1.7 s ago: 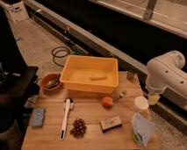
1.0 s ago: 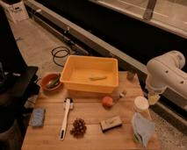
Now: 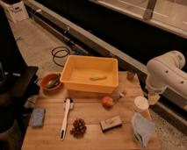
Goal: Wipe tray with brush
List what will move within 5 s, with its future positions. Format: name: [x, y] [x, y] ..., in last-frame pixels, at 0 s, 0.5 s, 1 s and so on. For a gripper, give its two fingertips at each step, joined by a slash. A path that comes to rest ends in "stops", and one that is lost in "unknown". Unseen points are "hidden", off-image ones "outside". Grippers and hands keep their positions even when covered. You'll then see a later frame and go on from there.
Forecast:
robot's right gripper: [150, 105]/[146, 88] [150, 105]/[146, 88] [145, 102]/[136, 85] [127, 107]/[112, 94] [124, 108]/[108, 96] [113, 106]/[97, 96] [95, 105]/[79, 98] [85, 107]/[69, 101] [83, 107]/[67, 101] [76, 110]/[60, 106] [74, 115]/[58, 111]

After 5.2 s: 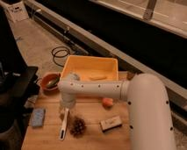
white-handled scrub brush: [66, 117] [64, 116] [66, 108] [71, 97] [79, 80] [84, 69] [86, 70] [93, 65] [91, 70] [92, 72] [93, 74]
robot's right gripper: [73, 117]/[59, 113] [65, 114]/[63, 114] [67, 110]/[66, 110] [72, 95]/[71, 95] [82, 78]/[81, 77] [86, 69]/[85, 68] [89, 69]/[88, 68] [94, 65]/[94, 64] [92, 71]/[91, 70] [92, 76]/[91, 75] [92, 76]/[91, 75]

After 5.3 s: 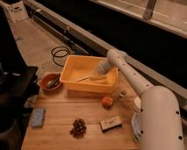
white-handled scrub brush: [93, 75] [94, 76] [94, 77] [92, 76] [90, 76] [93, 77] [92, 75] [89, 74] [91, 75] [92, 74] [91, 73]
green pea pod: [98, 78] [99, 79] [100, 79] [100, 78] [98, 77] [100, 78] [102, 77] [99, 74] stops
robot's right gripper: [93, 76]/[93, 75] [90, 77]/[90, 76] [89, 79]/[89, 78] [92, 76]/[92, 75] [88, 77]/[87, 76] [89, 80]/[89, 79] [93, 75]/[93, 74] [86, 75]/[86, 74] [89, 78]/[89, 77] [93, 73]/[93, 72] [90, 73]/[90, 72]

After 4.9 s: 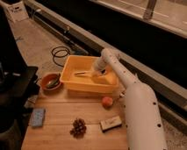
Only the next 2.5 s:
white-handled scrub brush: [91, 72] [93, 75] [96, 75] [91, 74] [92, 78] [97, 77]
robot's right gripper: [91, 72]/[91, 71] [93, 76]/[93, 75] [98, 74]/[98, 73] [89, 74]/[89, 73] [91, 79]/[91, 78] [97, 76]/[97, 75]

